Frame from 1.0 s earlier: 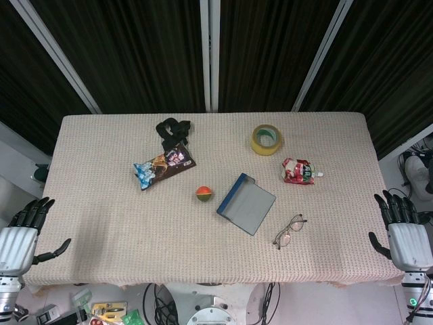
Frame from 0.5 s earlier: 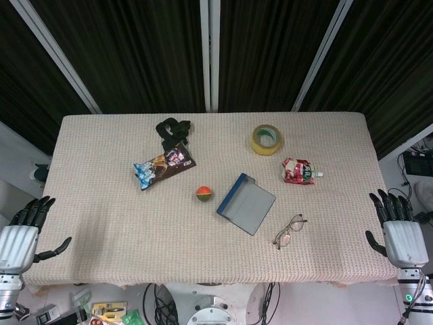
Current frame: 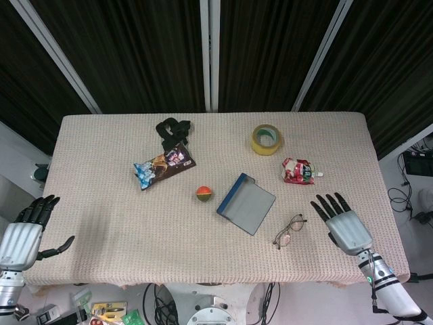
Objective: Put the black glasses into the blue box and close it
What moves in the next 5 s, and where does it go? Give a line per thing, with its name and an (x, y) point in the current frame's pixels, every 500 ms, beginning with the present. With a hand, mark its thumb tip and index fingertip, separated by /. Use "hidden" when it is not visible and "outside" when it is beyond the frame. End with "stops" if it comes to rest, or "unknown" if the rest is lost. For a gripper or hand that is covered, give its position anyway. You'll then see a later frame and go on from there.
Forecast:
black-framed glasses: (290, 231) (290, 231) (290, 231) (290, 231) (288, 229) (286, 226) (267, 215) (248, 204) (241, 202) (238, 201) (237, 201)
left robot hand: (74, 236)/(59, 198) (70, 237)/(55, 199) (70, 237)/(54, 199) (69, 238)/(54, 200) (70, 239)/(56, 203) (70, 240)/(56, 203) (66, 241)/(51, 204) (62, 241)/(46, 204) (61, 241)/(46, 205) stops
right robot hand: (329, 234)/(311, 202) (289, 227)/(275, 215) (290, 232)/(276, 218) (287, 230)/(278, 218) (285, 228)/(278, 218) (283, 224)/(276, 215) (265, 211)/(259, 203) (248, 201)/(242, 194) (242, 198)/(234, 190) (240, 196)/(226, 183) (250, 200)/(234, 187)

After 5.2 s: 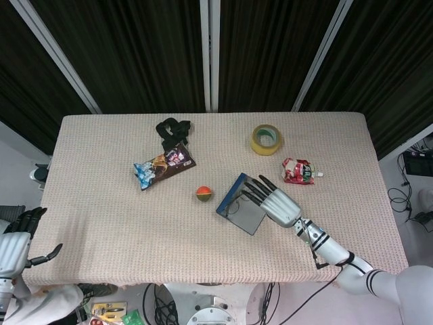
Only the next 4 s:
black-framed glasses: (237, 201) (236, 200) (234, 199) (228, 194) (234, 199) (256, 209) (260, 211) hidden hidden
blue box with grey lining: (246, 204) (245, 203) (242, 201) (234, 197) (237, 199) (257, 207) (259, 210) (256, 210) (255, 210)
right robot hand: (257, 203)/(242, 191) (258, 209)/(241, 195) (254, 212)/(236, 196) (247, 210)/(233, 196) (247, 205)/(243, 199) (271, 209)/(267, 202) (268, 210)/(263, 203) (261, 209)/(251, 196) (258, 209)/(240, 186)

